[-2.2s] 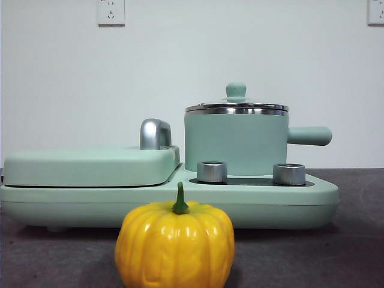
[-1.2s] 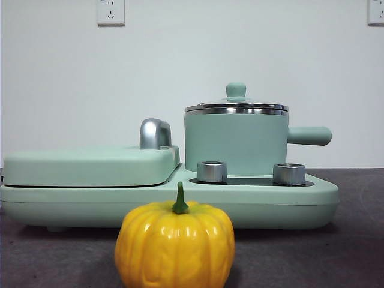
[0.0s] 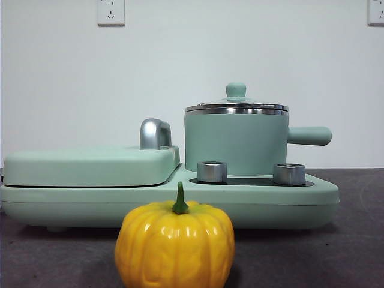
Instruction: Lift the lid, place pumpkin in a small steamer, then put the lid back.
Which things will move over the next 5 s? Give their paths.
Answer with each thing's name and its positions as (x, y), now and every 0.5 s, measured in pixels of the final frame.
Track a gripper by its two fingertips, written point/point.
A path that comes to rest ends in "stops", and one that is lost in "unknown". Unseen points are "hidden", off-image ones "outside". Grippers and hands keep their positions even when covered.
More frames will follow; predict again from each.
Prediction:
left gripper: outside outside (7, 21)/(3, 26) (24, 15)/(16, 20) (52, 6)/(39, 12) (107, 12)/(92, 21) (172, 32)/(155, 41) (216, 46)/(198, 55) (239, 63)/(220, 69) (251, 82)/(232, 87) (251, 87)/(235, 92)
right gripper: outside outside (379, 17)/(383, 23) (365, 20)/(381, 26) (360, 19)/(381, 25) (359, 18)/(380, 25) stops

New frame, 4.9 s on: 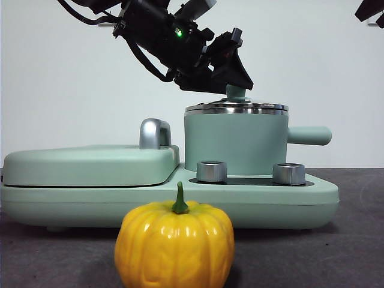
glass lid with green knob: (237, 101) (237, 101) (235, 95) (203, 50) (137, 34) (71, 31) (24, 48) (18, 43) stops
left gripper: (251, 86)/(234, 91) (249, 92)/(238, 94) (247, 83)/(236, 87) (215, 33)/(205, 38) (150, 15)/(140, 20) (83, 9)/(74, 13) (39, 31)/(30, 35) (34, 23)/(25, 27) stops
right gripper: (357, 18)/(379, 25) (357, 18)/(379, 25) (357, 18)/(379, 25) (357, 18)/(379, 25) (357, 18)/(378, 25) (352, 18)/(372, 26) (318, 35)/(333, 46) (251, 94)/(263, 104) (186, 146)/(206, 144) (161, 216)/(184, 199) (159, 247)/(183, 227)

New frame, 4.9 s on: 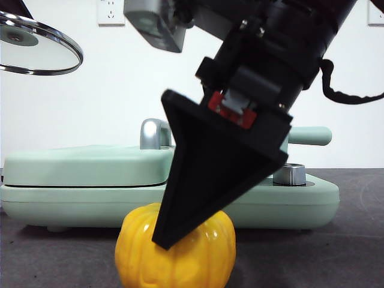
yellow toy pumpkin: (175, 246) (176, 247) (216, 182) (278, 85) (300, 52) (279, 51) (238, 76) (226, 101) (228, 118) (227, 131) hidden
right gripper: (160, 245)/(183, 225) (155, 252)/(183, 231) (183, 160)/(236, 143) (238, 60)/(316, 46) (265, 32)/(340, 24) (252, 36)/(309, 32) (217, 65)/(260, 62) (206, 93)/(245, 88) (208, 114)/(245, 106) (209, 129)/(246, 123) (210, 141)/(247, 136)

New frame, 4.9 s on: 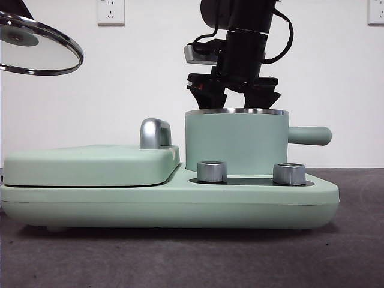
glass lid with green knob: (18, 43) (18, 43) (18, 43) (19, 43) (25, 39) (61, 29) (141, 28) (188, 52) (222, 75) (235, 87) (235, 95)
left gripper: (34, 23)/(25, 27) (34, 23)/(25, 27) (34, 23)/(25, 27) (35, 22)/(26, 26) (43, 17)/(32, 21) (80, 2)/(70, 6) (158, 2)/(147, 7) (201, 31)/(191, 36) (233, 58)/(223, 63) (246, 72)/(236, 76) (247, 82)/(237, 85)
right gripper: (209, 139)/(247, 133) (210, 146)/(249, 143) (209, 132)/(253, 132) (251, 42)/(289, 48) (320, 34)/(362, 42) (370, 9)/(383, 18) (381, 3)/(383, 12) (381, 2)/(383, 12) (382, 2)/(383, 12) (383, 1)/(383, 11) outside

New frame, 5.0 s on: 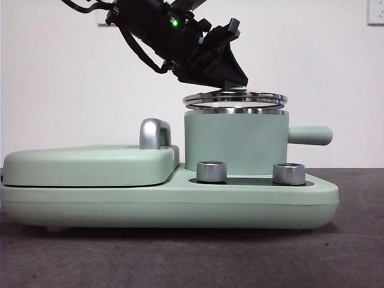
left gripper: (247, 82)/(236, 86) (248, 91)/(237, 94) (248, 91)/(238, 94) (249, 90)/(239, 93) (245, 90)/(235, 93) (251, 88)/(240, 91) (249, 90)/(238, 93) (248, 92)/(237, 94) (247, 87)/(229, 91) (212, 53)/(189, 67) (139, 42)/(114, 61)

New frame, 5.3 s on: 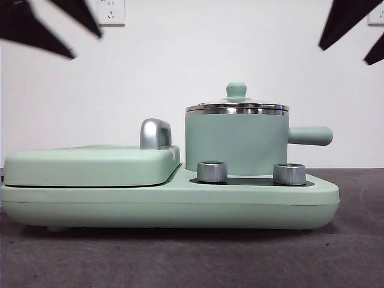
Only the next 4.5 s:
left gripper: (101, 36)/(74, 57) (46, 42)/(14, 63) (28, 48)/(24, 53) (28, 47)/(25, 52) outside outside outside outside outside outside
right gripper: (322, 47)/(367, 62) (305, 51)/(348, 66) (322, 54)/(329, 59) (321, 53)/(327, 57) (321, 53)/(327, 57) (321, 53)/(327, 57) (320, 52)/(326, 56) (320, 52)/(326, 56) (350, 48)/(356, 52) outside

